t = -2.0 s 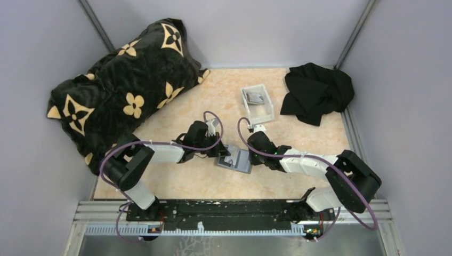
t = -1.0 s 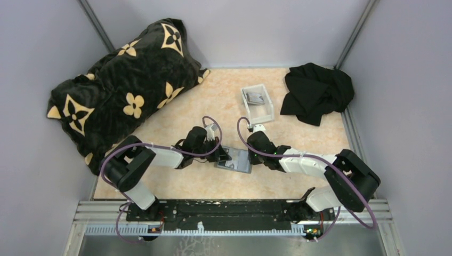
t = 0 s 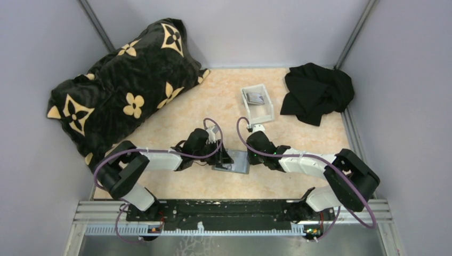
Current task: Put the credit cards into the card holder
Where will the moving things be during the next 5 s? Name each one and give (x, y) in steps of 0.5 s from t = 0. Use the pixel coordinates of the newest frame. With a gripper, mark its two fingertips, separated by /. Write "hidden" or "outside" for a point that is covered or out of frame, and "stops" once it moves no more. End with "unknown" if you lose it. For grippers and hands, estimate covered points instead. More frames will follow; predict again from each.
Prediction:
grey card holder: (231, 161) (229, 161) (228, 161) (227, 161) (226, 161) (226, 161) (226, 161) (224, 161) (216, 161) (210, 162) (209, 163)
robot's left gripper: (227, 161)/(233, 161) (224, 160)/(231, 160) (223, 159)/(230, 159) (222, 158)/(231, 159) (226, 160)/(235, 161) (227, 160)/(236, 162) (228, 160)/(236, 162) (224, 160)/(241, 163) (211, 162)/(228, 164) (207, 160)/(223, 162) (206, 162)/(217, 163)
robot's right gripper: (248, 157)/(250, 157) (248, 158)/(250, 158) (247, 158)/(249, 158) (244, 158)/(246, 158) (244, 158)/(245, 157) (244, 158)/(245, 157) (244, 158)/(245, 157) (243, 157)/(245, 157) (241, 158)/(243, 158) (239, 158)/(241, 158) (226, 156)/(228, 155)

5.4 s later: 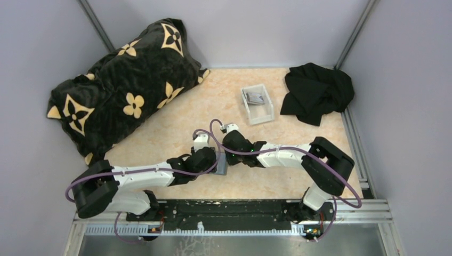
robot's left gripper: (207, 161)/(217, 161) (205, 162)/(215, 162) (211, 163)/(218, 164) (207, 162)/(219, 163) (195, 159)/(210, 157) (191, 161)/(206, 159) (194, 160)/(208, 158) (194, 160)/(208, 158) (196, 160)/(208, 158) (199, 159)/(211, 157) (199, 157)/(210, 155)

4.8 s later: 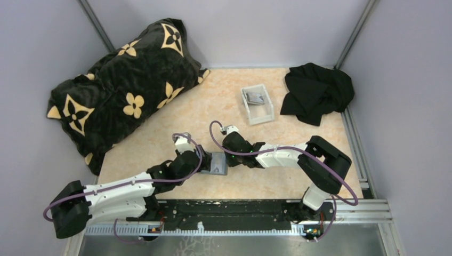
robot's left gripper: (199, 158)/(211, 156) (200, 157)/(212, 155) (203, 155)/(214, 154) (209, 156)/(220, 155) (209, 159)/(219, 158) (202, 156)/(213, 154) (203, 150)/(217, 149) (203, 147)/(217, 147) (202, 145)/(216, 145) stops
robot's right gripper: (226, 161)/(228, 160) (226, 161)/(228, 160) (226, 161)/(228, 160) (226, 161)/(228, 160) (227, 160)/(228, 160) (232, 153)/(234, 152) (239, 109)/(248, 108) (247, 93)/(255, 93) stops

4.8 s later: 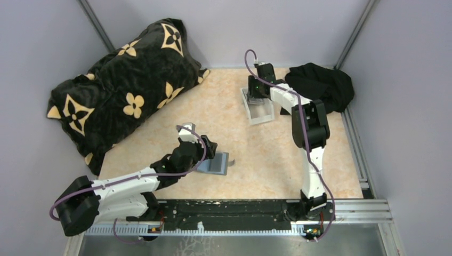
silver credit card with black stripe: (256, 98) (256, 98) (256, 98) (256, 98) (256, 98) (259, 99) (264, 99) (266, 99) (268, 99) (270, 99) hidden
white plastic tray: (258, 105) (257, 105) (257, 105) (257, 105) (257, 105) (261, 105) (266, 106) (268, 106) (271, 106) stops
robot's right gripper: (249, 96)/(256, 96) (249, 95)/(253, 95) (248, 95)/(252, 95) (248, 95)/(251, 95) (249, 95)/(251, 95) (253, 95)/(255, 95) (261, 95)/(262, 95) (265, 94)/(266, 94) (270, 95)/(271, 95) (277, 96)/(278, 95) (279, 98)/(279, 98)

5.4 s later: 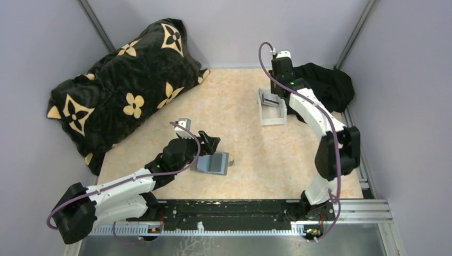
silver credit card with black stripe: hidden hidden (237, 154) (232, 158) (229, 161) (230, 161) (228, 161) (223, 161) (218, 161) (211, 158) (205, 156)
robot's left gripper: (204, 137)/(219, 138) (202, 131)/(216, 136) (217, 142)/(226, 152) (226, 150)/(230, 159) (229, 153)/(230, 156) (229, 156)/(230, 158) (230, 158)/(230, 158) (228, 157)/(228, 157) (215, 158)/(215, 158) (210, 151)/(210, 151) (204, 151)/(204, 151)
robot's right gripper: (277, 87)/(277, 87) (250, 116)/(250, 116) (241, 150)/(241, 150) (234, 154)/(234, 154) (232, 158)/(232, 158) (234, 156)/(234, 156) (234, 157)/(234, 157) (234, 155)/(234, 155) (232, 146)/(235, 144) (228, 151)/(228, 150) (222, 155)/(222, 155)

